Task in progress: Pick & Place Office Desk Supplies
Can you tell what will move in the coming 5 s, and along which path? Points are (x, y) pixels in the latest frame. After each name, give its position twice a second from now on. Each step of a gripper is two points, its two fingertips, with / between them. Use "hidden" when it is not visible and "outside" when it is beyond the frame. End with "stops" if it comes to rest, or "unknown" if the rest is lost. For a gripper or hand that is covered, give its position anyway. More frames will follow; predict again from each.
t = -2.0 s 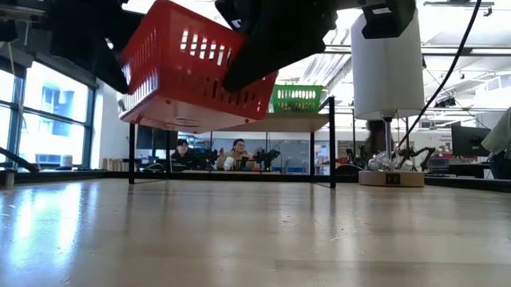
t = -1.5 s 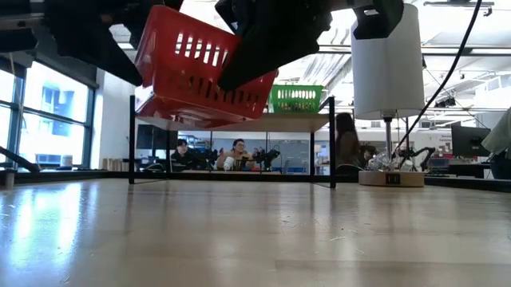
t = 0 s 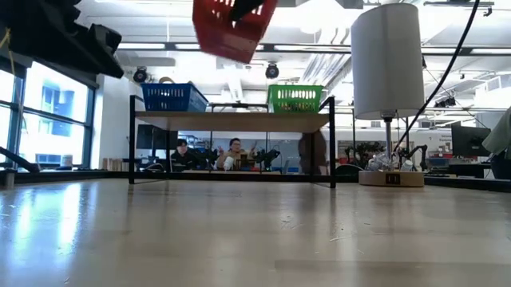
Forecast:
red plastic basket: (234, 22) (228, 49) (231, 76) (233, 93) (236, 99) stops
robot's left gripper: (122, 70)/(102, 66) (111, 71)/(87, 67) (110, 71)/(86, 66) (108, 71)/(83, 66) (107, 72)/(82, 67) (106, 72)/(81, 67) (106, 72)/(81, 67) (107, 72)/(82, 67) (111, 54)/(98, 47) (114, 26)/(114, 26) outside
robot's right gripper: (234, 19)/(234, 19) (226, 45)/(226, 45) (227, 70)/(227, 70) (229, 95)/(229, 95) (232, 109)/(232, 109) (231, 108)/(232, 107) (229, 102)/(231, 98) (231, 55)/(233, 51) (299, 16)/(298, 16) outside outside

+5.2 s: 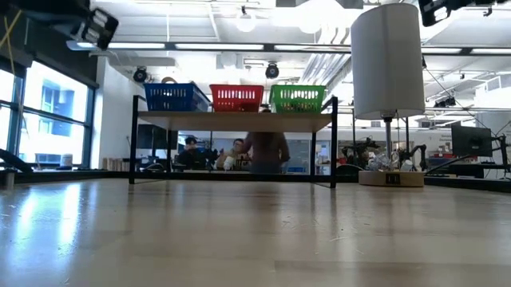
robot's left gripper: (84, 8)/(83, 8) (94, 38)/(94, 38) (79, 56)/(79, 56) (67, 67)/(67, 66) (63, 59)/(63, 59) (109, 78)/(109, 78) (112, 84)/(112, 83) stops
robot's right gripper: outside (441, 28)/(441, 28) (438, 63)/(437, 63) (439, 64)/(439, 64) (433, 70)/(433, 70) (427, 74)/(427, 74) (418, 82)/(418, 82) stops

